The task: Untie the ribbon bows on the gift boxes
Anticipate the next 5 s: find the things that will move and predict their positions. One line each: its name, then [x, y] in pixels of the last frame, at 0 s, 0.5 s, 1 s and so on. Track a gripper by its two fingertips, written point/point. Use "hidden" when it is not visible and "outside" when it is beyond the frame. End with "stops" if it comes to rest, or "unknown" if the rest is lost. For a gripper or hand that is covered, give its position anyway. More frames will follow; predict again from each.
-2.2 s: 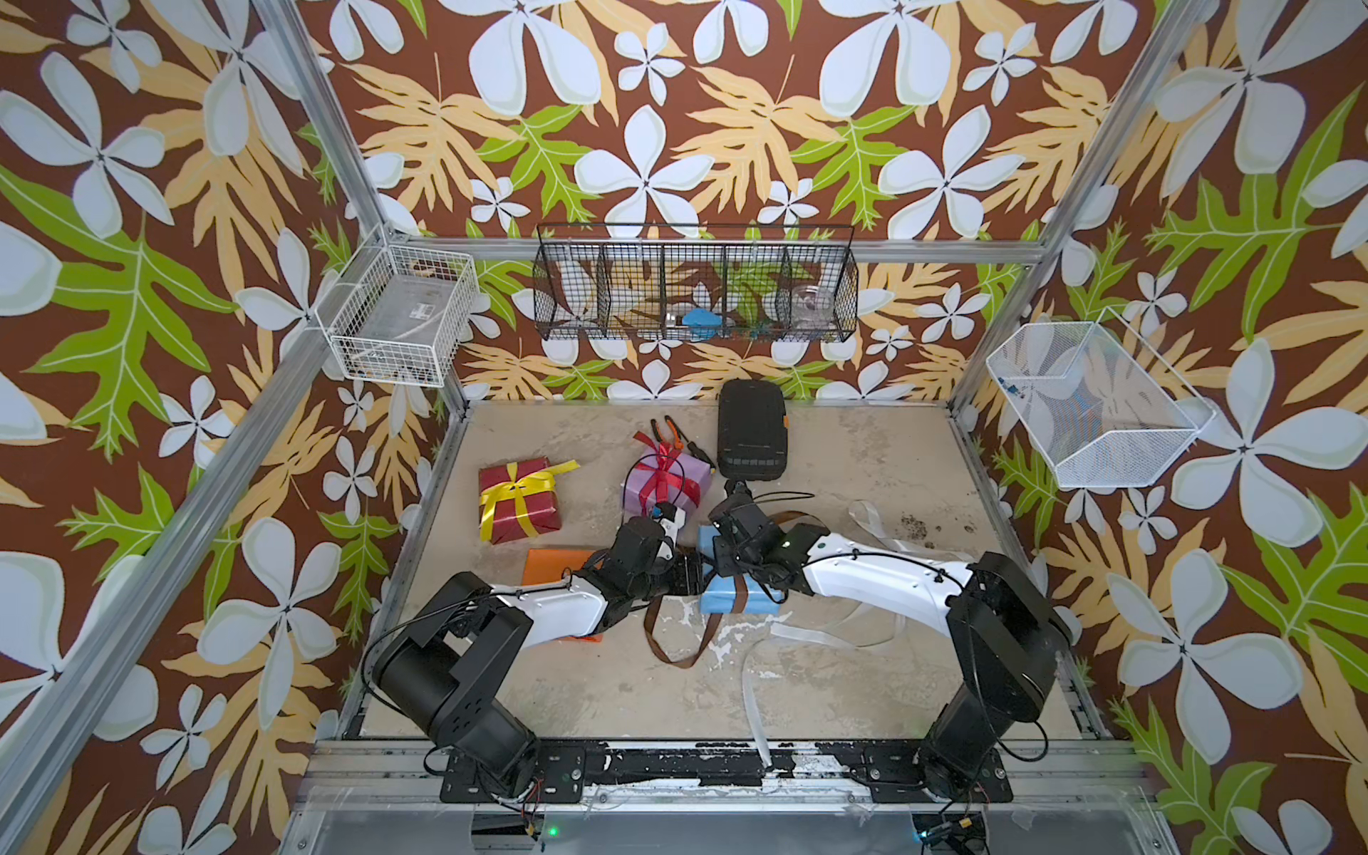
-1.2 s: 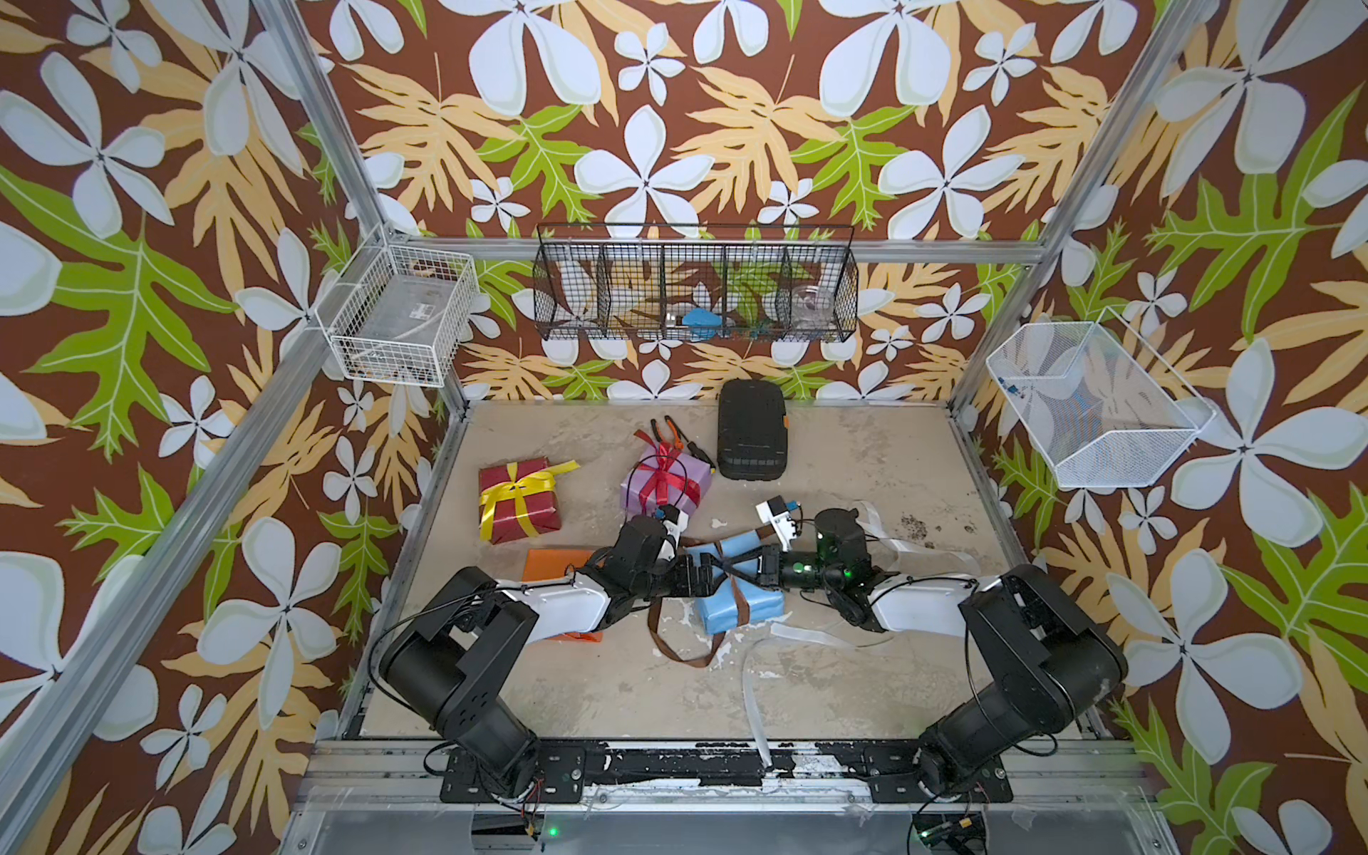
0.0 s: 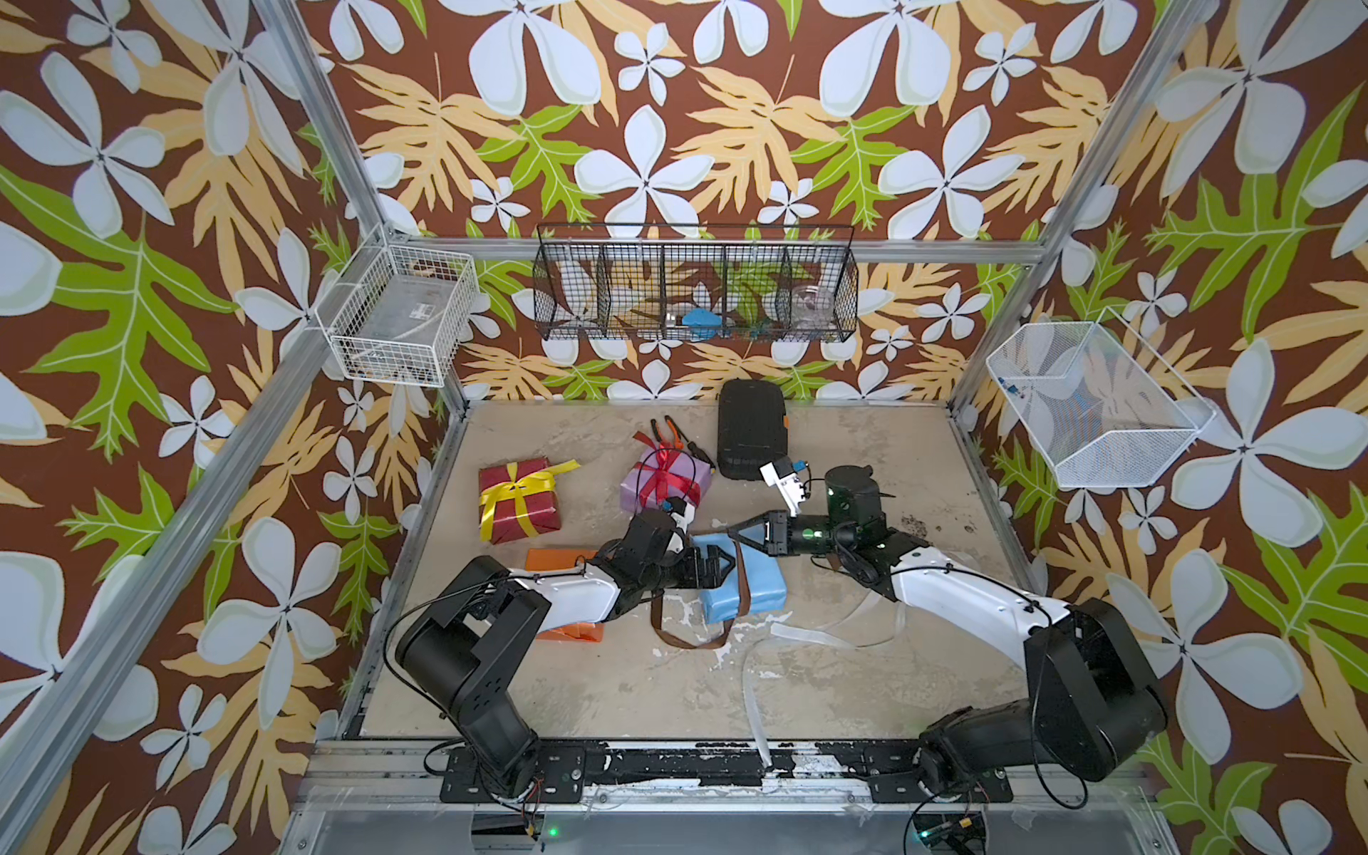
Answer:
brown ribbon: [722, 581] [730, 561] [737, 540] [743, 519] [748, 499] [771, 477] [823, 439] [838, 469] [844, 516] [849, 553] [850, 552]
robot's right gripper: [728, 532]/[728, 532] [732, 498]/[732, 498] [742, 452]/[742, 452] [757, 402]/[757, 402] [786, 346]/[786, 346] [798, 324]/[798, 324] [908, 256]/[908, 256] [981, 260]/[981, 260] [922, 441]/[923, 441] [881, 491]/[920, 516] [852, 518]/[906, 525]

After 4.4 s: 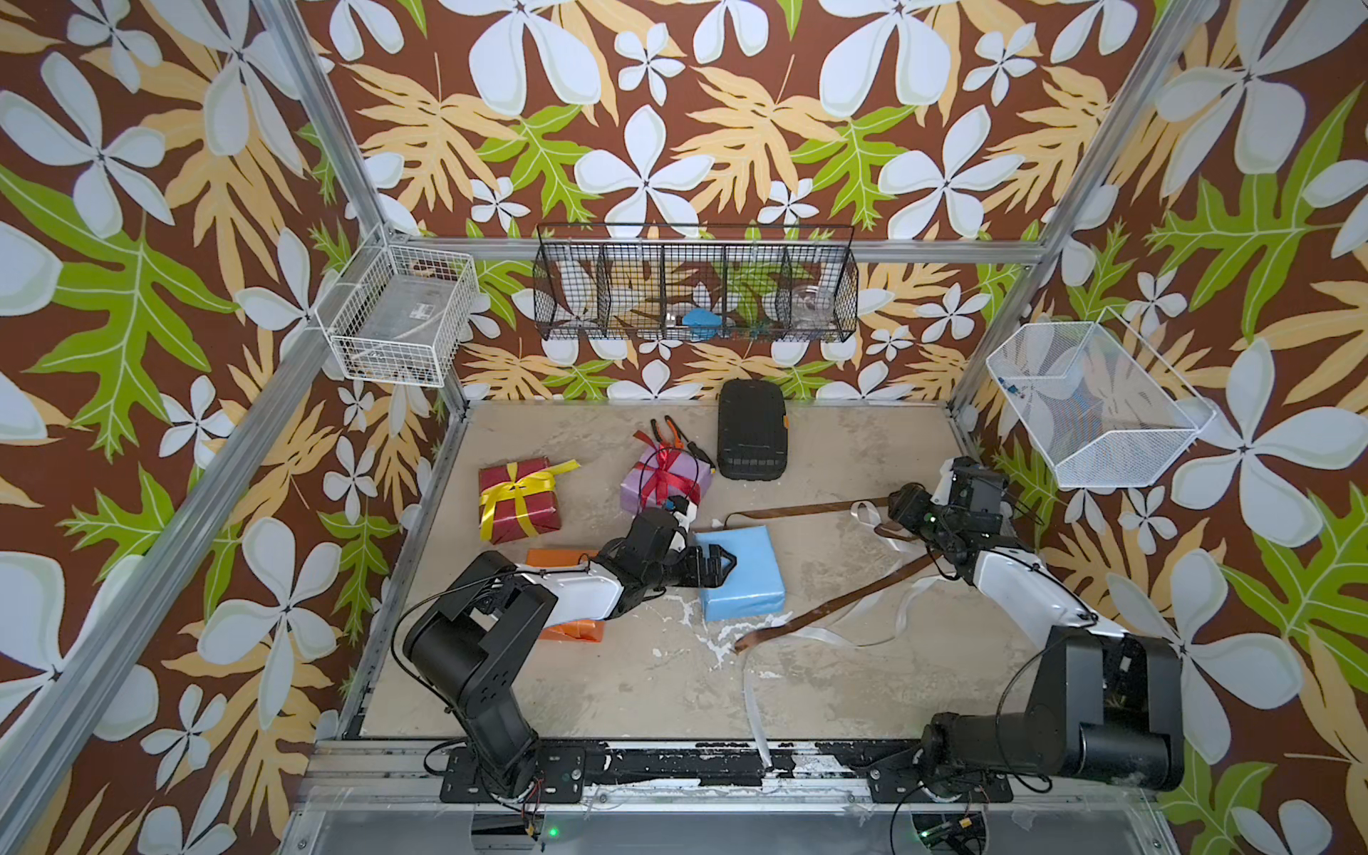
light blue gift box: [740, 571] [740, 571] [740, 571] [740, 571] [730, 572] [716, 573] stops
robot's left gripper: [693, 563]/[734, 564] [693, 563]/[734, 563] [692, 563]/[733, 564] [686, 566]/[729, 565] [685, 562]/[728, 560] [673, 547]/[717, 543] [649, 540]/[696, 535] [656, 565]/[700, 564] stops
robot's right gripper: [890, 496]/[913, 512] [859, 514]/[910, 527] [860, 522]/[916, 523] [813, 564]/[862, 558] [792, 593]/[793, 592] [738, 621]/[738, 621] [727, 582]/[734, 578] [768, 524]/[806, 522] [764, 512]/[798, 510] [805, 506]/[806, 506] [898, 510]/[898, 510]

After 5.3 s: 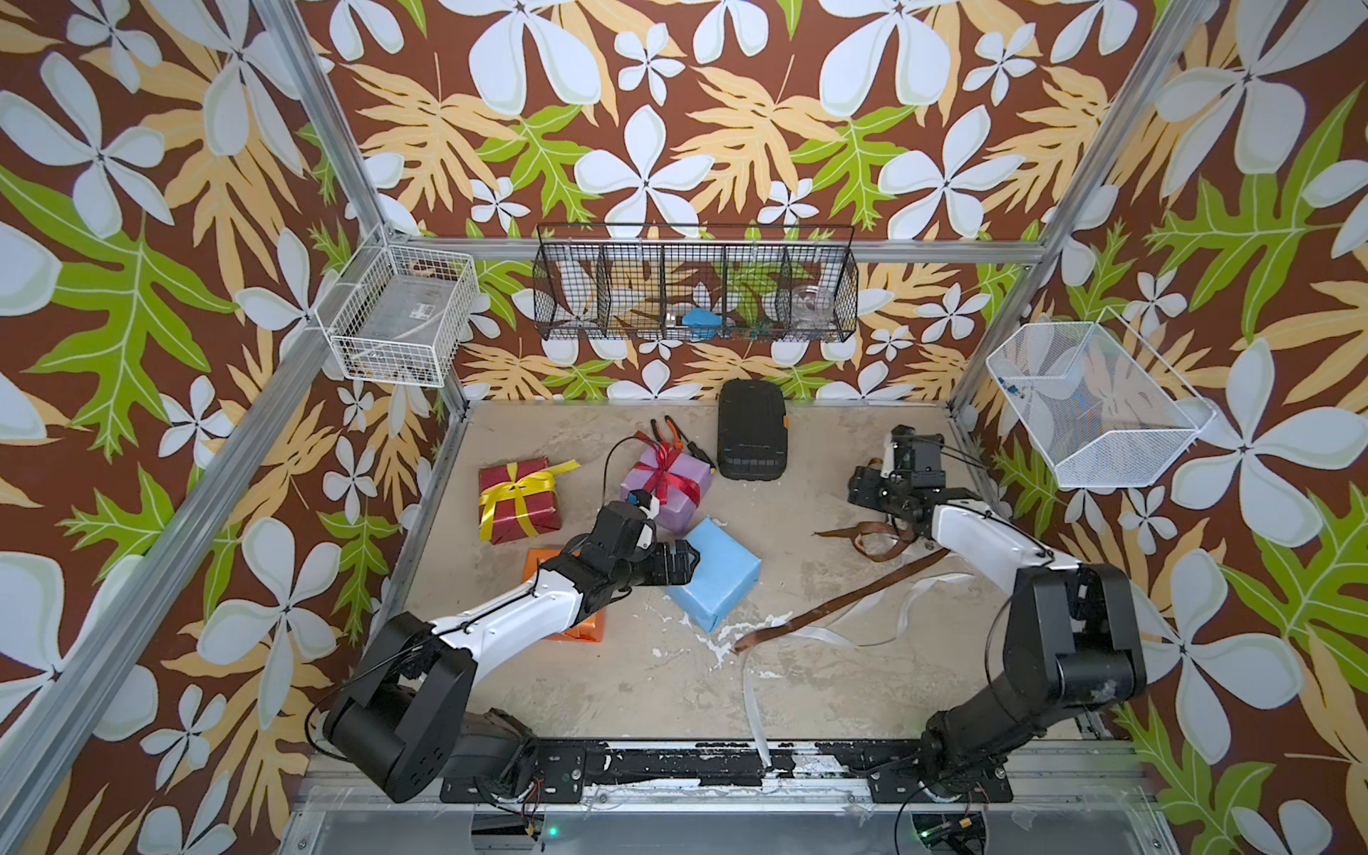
light blue gift box: [712, 573] [712, 573] [712, 573] [712, 573] [712, 572] [722, 561] [736, 535] [750, 506] stops
white ribbon: [849, 620] [849, 620] [855, 610] [871, 584] stops
lilac gift box: [667, 487] [667, 487] [667, 487] [667, 487] [667, 487] [667, 487] [665, 487] [661, 486] [663, 487] [663, 491] [663, 518]
red ribbon: [665, 475] [665, 475] [665, 475] [665, 475] [665, 475] [665, 475] [663, 474] [659, 473] [663, 476] [662, 480] [661, 509]
robot's left gripper: [654, 558]/[699, 556] [641, 543]/[689, 542] [642, 545]/[689, 545] [633, 543]/[682, 543] [633, 558]/[680, 555] [686, 602]/[724, 596] [746, 543]/[782, 536] [749, 482]/[791, 479] [643, 415]/[686, 405] [643, 431]/[683, 426] [658, 462]/[690, 461]
robot's right gripper: [852, 483]/[885, 492] [782, 603]/[808, 597] [762, 656]/[791, 652] [848, 542]/[854, 545] [857, 480]/[880, 491] [813, 515]/[850, 523] [818, 545]/[843, 551] [813, 535]/[851, 542] [745, 556]/[749, 556] [723, 563]/[724, 563] [752, 536]/[753, 536]

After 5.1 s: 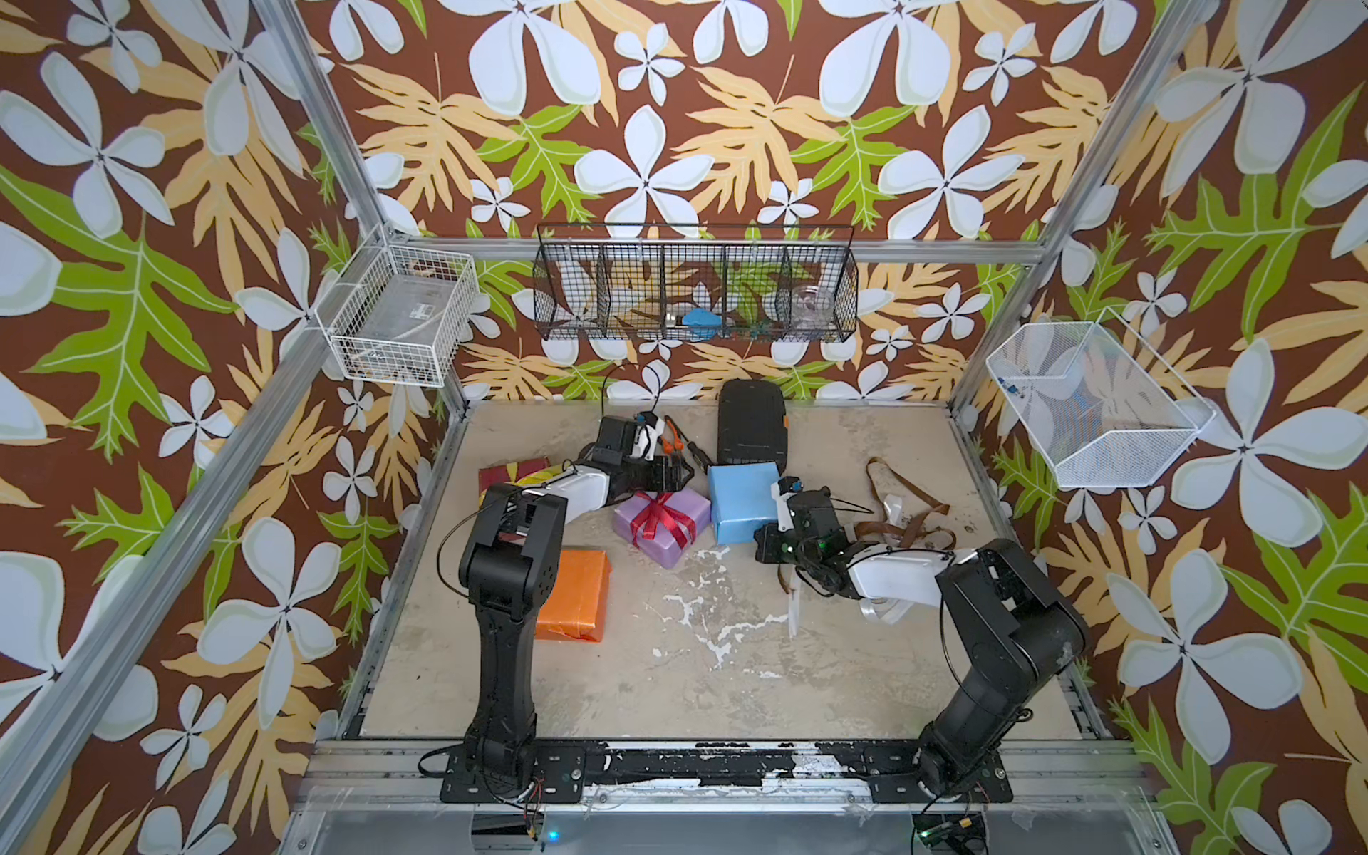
lilac gift box: [663, 524] [675, 570] [686, 586] [692, 592] [691, 604] [692, 603] [692, 605] [694, 605] [708, 603] stops
red ribbon: [660, 515] [671, 561] [682, 576] [688, 581] [691, 594] [693, 592] [694, 592] [696, 592] [712, 590] stops
robot's left gripper: [662, 472]/[695, 472] [691, 529]/[729, 533] [658, 515]/[703, 512] [646, 557]/[691, 550] [680, 543]/[719, 533] [647, 543]/[691, 538] [646, 590]/[682, 582] [652, 597]/[687, 591] [672, 585]/[706, 578] [668, 576]/[706, 574] [666, 586]/[700, 591]
robot's right gripper: [755, 534]/[755, 534] [767, 537]/[778, 537] [751, 576]/[767, 572] [738, 595]/[750, 590] [748, 613]/[763, 608] [749, 570]/[771, 563] [720, 558]/[739, 556] [711, 555]/[724, 555] [724, 548]/[724, 548] [740, 554]/[740, 554] [737, 555]/[737, 555]

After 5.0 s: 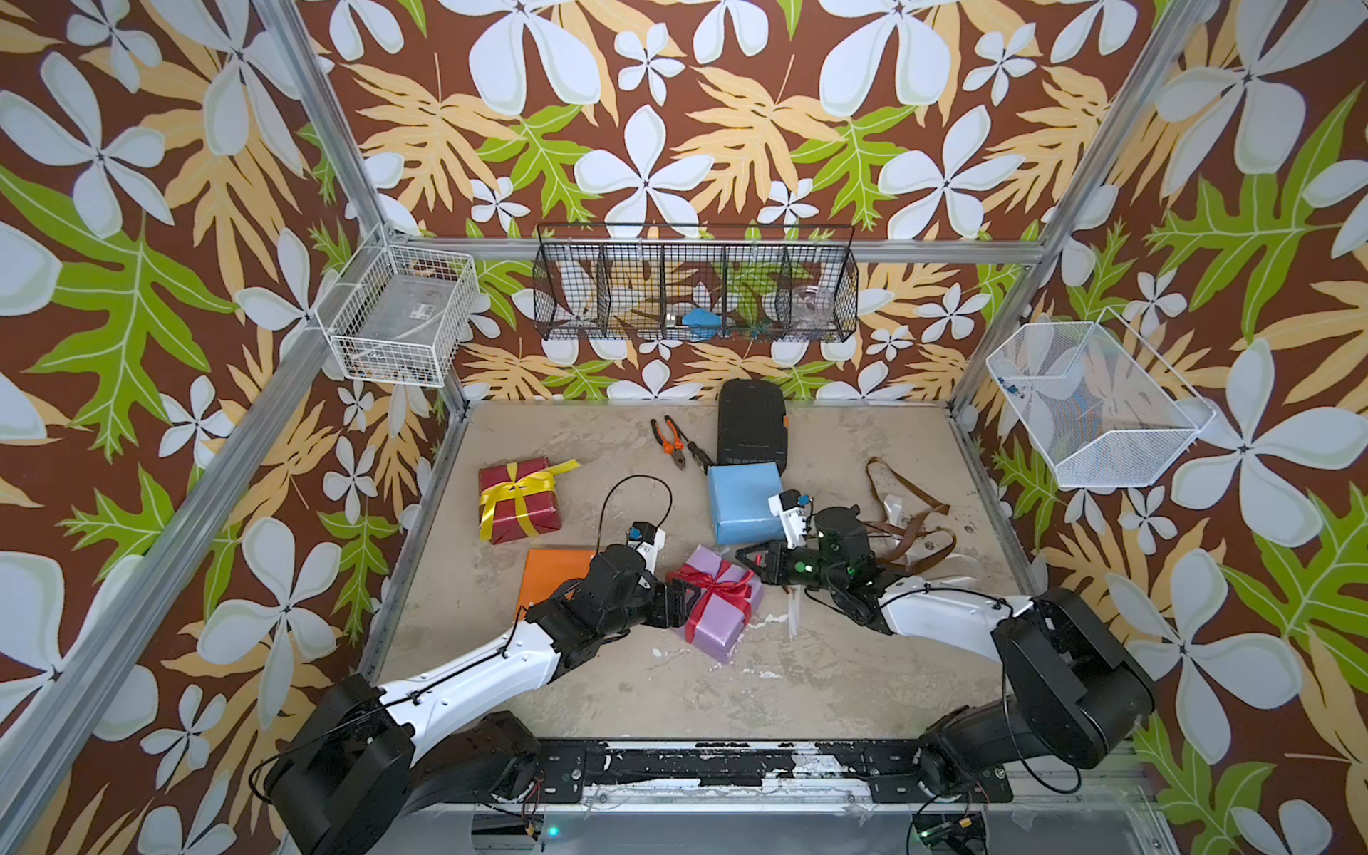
robot's left gripper: [666, 586]/[700, 591] [668, 590]/[688, 594] [674, 588]/[685, 590] [671, 584]/[674, 585] [667, 582]/[669, 583] [650, 580]/[652, 580] [659, 582]/[661, 582] [659, 582]/[661, 582] [652, 576]/[654, 577] [616, 569]/[618, 569] [587, 556]/[588, 555]
robot's right gripper: [737, 555]/[737, 555] [737, 556]/[737, 556] [737, 556]/[737, 556] [737, 554]/[738, 554] [740, 556]/[741, 556] [773, 540]/[774, 540] [748, 557]/[760, 557] [735, 552]/[735, 552] [745, 547]/[745, 547] [796, 535]/[796, 535] [848, 520]/[849, 520]

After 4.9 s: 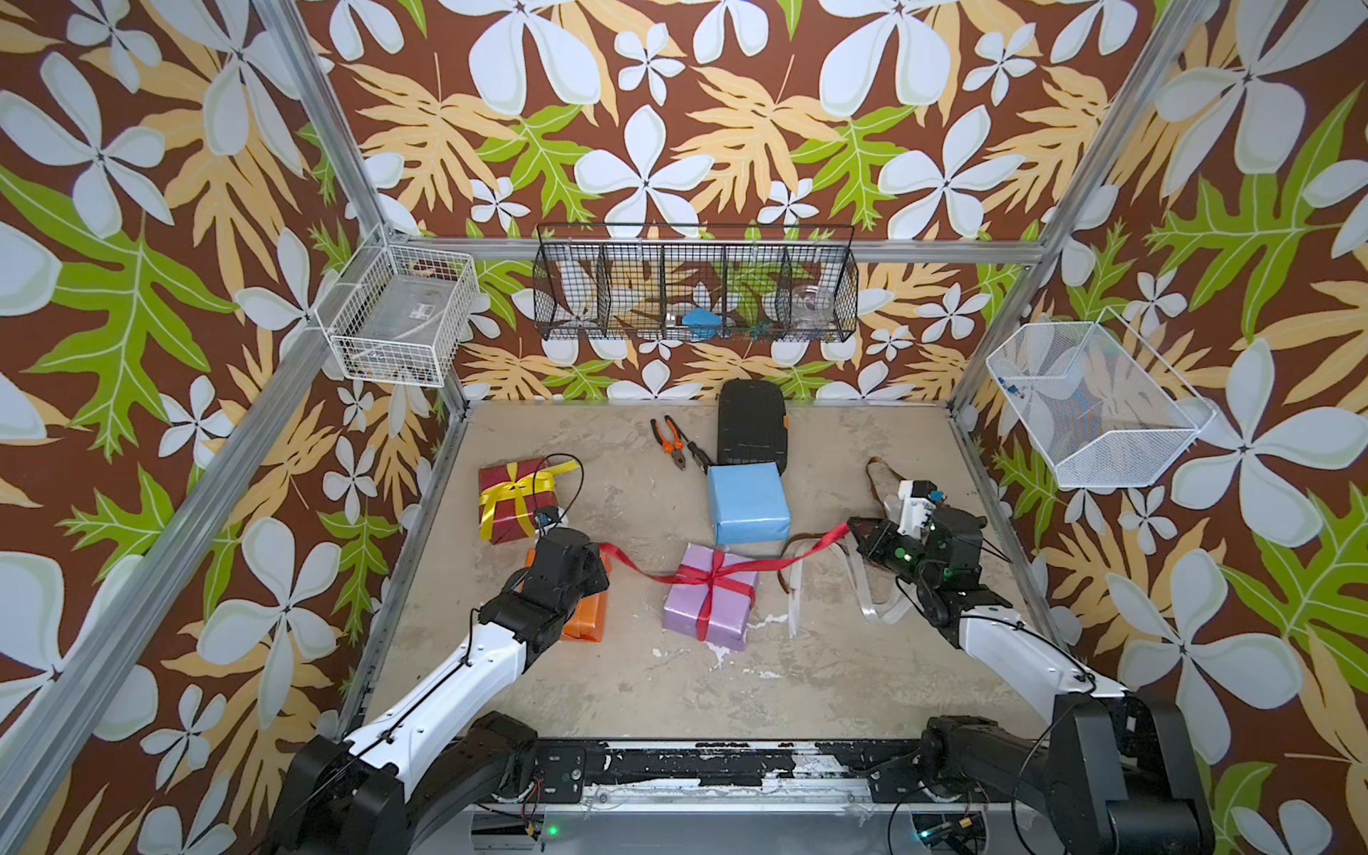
red ribbon: [718, 577] [718, 579] [716, 579] [715, 582] [710, 584] [703, 589] [703, 596] [700, 603] [694, 608] [678, 624] [663, 622]
robot's left gripper: [588, 558]/[590, 557] [575, 556]/[624, 540] [635, 580]/[667, 576] [653, 597]/[681, 594] [656, 600]/[682, 598] [658, 600]/[683, 598] [655, 601]/[683, 599] [638, 594]/[676, 590] [600, 578]/[638, 566] [591, 570]/[629, 556] [592, 563]/[627, 550]
robot's right gripper: [848, 520]/[849, 521] [825, 509]/[859, 520] [770, 558]/[784, 554] [711, 595]/[720, 591] [689, 586]/[696, 584] [672, 555]/[675, 552] [680, 550]/[684, 547] [679, 587]/[691, 580] [670, 574]/[671, 573] [633, 614]/[634, 612] [646, 608]/[670, 579]

